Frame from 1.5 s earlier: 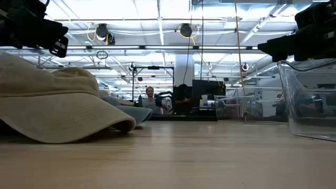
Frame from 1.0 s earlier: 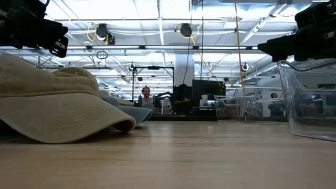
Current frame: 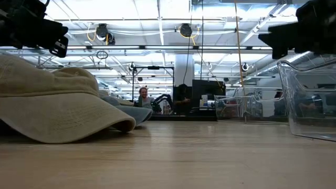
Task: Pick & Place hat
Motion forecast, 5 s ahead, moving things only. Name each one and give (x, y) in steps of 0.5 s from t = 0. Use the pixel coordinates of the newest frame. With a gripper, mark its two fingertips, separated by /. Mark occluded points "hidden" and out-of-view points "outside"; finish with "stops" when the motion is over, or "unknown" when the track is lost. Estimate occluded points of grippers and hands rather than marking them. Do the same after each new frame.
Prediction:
tan baseball cap: (54, 100) (54, 100) (54, 100) (54, 100) (54, 100) (54, 100) (54, 100) (54, 100) (54, 100) (59, 101) (63, 102)
robot's left gripper: (68, 30)/(62, 26) (68, 29)/(62, 26) (68, 29)/(62, 26) (68, 30)/(62, 26) (70, 8)/(65, 4) (82, 56)/(81, 53) (58, 79)/(64, 73) (38, 87)/(36, 82) (41, 87)/(40, 85) (38, 107)/(34, 106) (39, 106)/(39, 106)
robot's right gripper: (265, 44)/(257, 51) (265, 34)/(258, 44) (266, 34)/(258, 45) (260, 35)/(253, 44) (260, 35)/(253, 44) (256, 38)/(252, 47) (254, 42)/(250, 50) (254, 48)/(250, 54) stops

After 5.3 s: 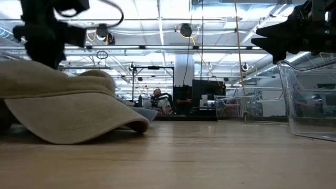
gray baseball cap: hidden (89, 57) (106, 50) (140, 51) (145, 53) (145, 54) (174, 47) (203, 40) (222, 36) (235, 35) (245, 46)
tan baseball cap: (66, 102) (91, 110) stops
robot's left gripper: (58, 83)/(58, 83) (82, 37)/(82, 37) (106, 30)/(106, 30) (141, 29)/(141, 29) (147, 31)/(147, 31) (148, 30)/(148, 30) (152, 29)/(151, 29) (150, 25)/(150, 26) (167, 30)/(167, 30) (185, 42)/(186, 41) (182, 51)/(183, 50)
robot's right gripper: (254, 49)/(250, 56) (254, 49)/(250, 56) (247, 47)/(246, 55) (220, 45)/(219, 54) (186, 27)/(184, 38) (175, 34)/(174, 41) (178, 40)/(178, 40) (208, 38)/(208, 38) (227, 24)/(227, 24) (242, 32)/(242, 32) (260, 45)/(260, 45)

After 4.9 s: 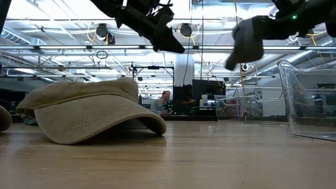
gray baseball cap: (246, 43) (243, 58) (241, 72) (242, 88) (249, 101) (255, 104) (255, 104) (255, 104) (255, 104) (255, 105) (259, 106)
robot's left gripper: (183, 50)/(183, 49) (182, 39)/(183, 38) (180, 23)/(180, 22) (179, 24)/(180, 23) (178, 25)/(179, 24) (177, 27)/(178, 26) (177, 28)/(178, 27) (176, 29)/(177, 28) (175, 31)/(176, 30) stops
robot's right gripper: (254, 41)/(254, 41) (259, 50)/(259, 50) (257, 70)/(257, 70) (251, 75)/(255, 77) (243, 65)/(256, 66) (233, 35)/(246, 31) (236, 23)/(250, 17) (198, 23)/(203, 32) (238, 73)/(245, 72) (244, 99)/(247, 94) (258, 104)/(259, 99)

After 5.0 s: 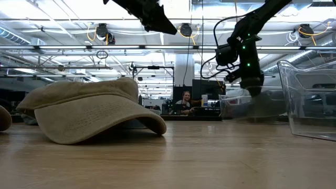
gray baseball cap: (259, 106) (261, 106) (262, 106) (262, 106) (262, 105) (261, 102) (257, 95) (254, 96) (253, 100) (252, 103) (251, 107)
robot's left gripper: (175, 32)/(176, 31) (175, 32)/(176, 31) (174, 33)/(175, 31) (174, 33)/(175, 31) (174, 33)/(175, 31) (174, 33)/(175, 31) (174, 33)/(175, 31) (171, 38)/(172, 37) stops
robot's right gripper: (258, 104)/(259, 99) (253, 101)/(253, 101) (254, 91)/(255, 89) (258, 99)/(259, 94) (262, 101)/(262, 98) (258, 89)/(258, 89) (242, 76)/(242, 76) (246, 70)/(246, 70) (251, 84)/(251, 84) (258, 83)/(259, 83) (245, 74)/(255, 74)

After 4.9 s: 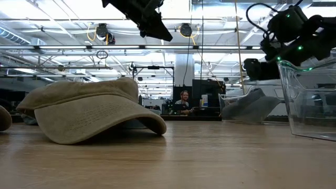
gray baseball cap: (251, 107) (253, 109) (255, 112) stops
robot's left gripper: (170, 39)/(171, 38) (170, 39)/(171, 38) (170, 40)/(171, 38) (170, 40)/(171, 38) (161, 25)/(162, 23) (118, 3)/outside (90, 1)/outside outside stops
robot's right gripper: (248, 79)/(256, 79) (238, 67)/(242, 67) (251, 106)/(251, 106) (247, 101)/(247, 101) (235, 60)/(235, 60) (234, 42)/(234, 42) (265, 23)/(265, 23) (275, 30)/(275, 30) (276, 27)/(276, 27) (276, 28)/(276, 28) (273, 32)/(273, 32)

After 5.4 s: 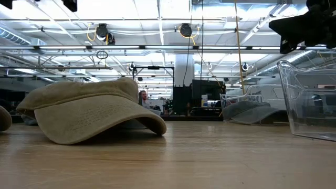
robot's left gripper: outside (111, 29)/(109, 25) (94, 88)/(90, 84) (87, 108)/(79, 109) (97, 93)/(91, 95) (99, 92)/(96, 92) (101, 91)/(98, 90) (98, 94)/(93, 95) (96, 105)/(90, 108) (97, 104)/(92, 107) (96, 114)/(90, 118)

